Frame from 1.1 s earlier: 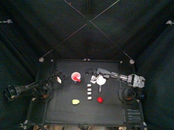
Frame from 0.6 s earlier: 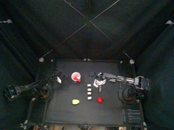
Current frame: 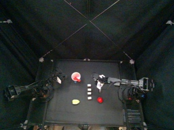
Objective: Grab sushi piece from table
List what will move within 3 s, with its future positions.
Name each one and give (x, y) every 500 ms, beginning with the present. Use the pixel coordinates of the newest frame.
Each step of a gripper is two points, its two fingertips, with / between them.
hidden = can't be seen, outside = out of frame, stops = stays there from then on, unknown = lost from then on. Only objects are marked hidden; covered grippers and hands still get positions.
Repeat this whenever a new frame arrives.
robot's left gripper: (64, 73)/(68, 77) (64, 73)/(68, 77) (64, 73)/(68, 77) (64, 73)/(68, 77) (66, 76)/(68, 81) (67, 79)/(68, 85) (67, 79)/(68, 85)
robot's right gripper: (94, 85)/(95, 81) (93, 87)/(93, 83) (91, 88)/(91, 84) (90, 89)/(91, 84) (90, 88)/(91, 83) (89, 88)/(90, 83) (88, 87)/(89, 83)

